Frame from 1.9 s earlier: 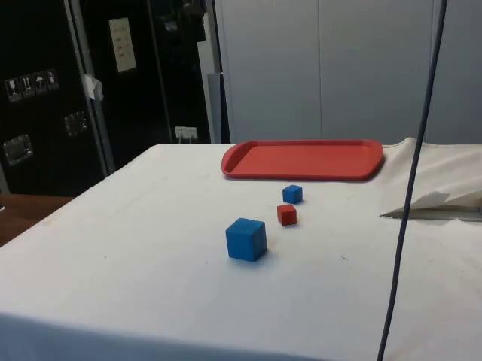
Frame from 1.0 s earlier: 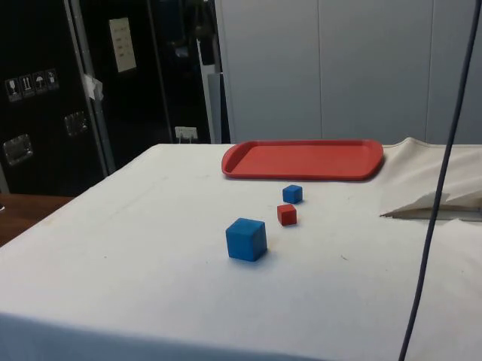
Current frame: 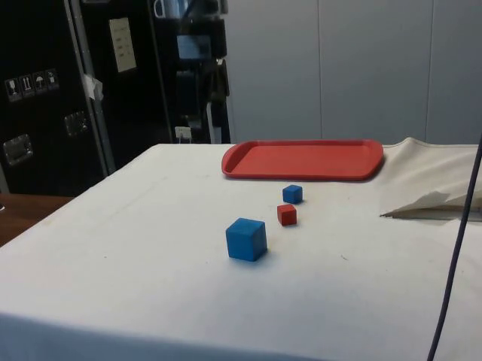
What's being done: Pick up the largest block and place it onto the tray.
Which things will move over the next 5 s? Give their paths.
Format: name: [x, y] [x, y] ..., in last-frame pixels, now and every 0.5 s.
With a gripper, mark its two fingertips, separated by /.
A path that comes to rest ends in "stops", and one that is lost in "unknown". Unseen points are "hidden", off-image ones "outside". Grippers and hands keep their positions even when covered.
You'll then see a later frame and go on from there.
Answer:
large blue cube: [246, 239] [246, 239] [246, 239] [246, 239] [246, 239] [246, 238] [241, 229] [230, 205] [221, 181] [223, 165] [232, 157]
black robot gripper: [198, 141]/[218, 124] [215, 173]/[236, 153] [223, 202]/[245, 178] [227, 226]/[250, 201] [229, 242]/[253, 215] [231, 249]/[252, 224] [227, 240]/[246, 219] [215, 216]/[235, 196] [205, 192]/[226, 172] [207, 175]/[228, 156] [217, 166]/[236, 148]

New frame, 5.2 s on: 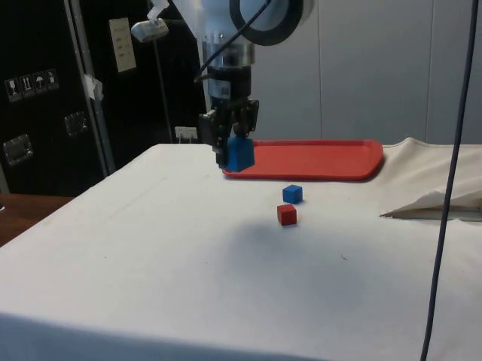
large blue cube: [236, 154] [249, 144] [263, 131] [279, 126] [293, 130] [297, 135] [295, 141] [298, 149] [296, 153] stops
black robot gripper: [221, 163]/[241, 146] [235, 153]/[254, 136] [250, 139]/[268, 123] [267, 134]/[284, 119] [281, 137]/[297, 122] [286, 142]/[300, 128] [284, 148]/[299, 134] [287, 154]/[303, 141] [282, 151]/[301, 137] [278, 140]/[297, 128] [271, 129]/[290, 117]

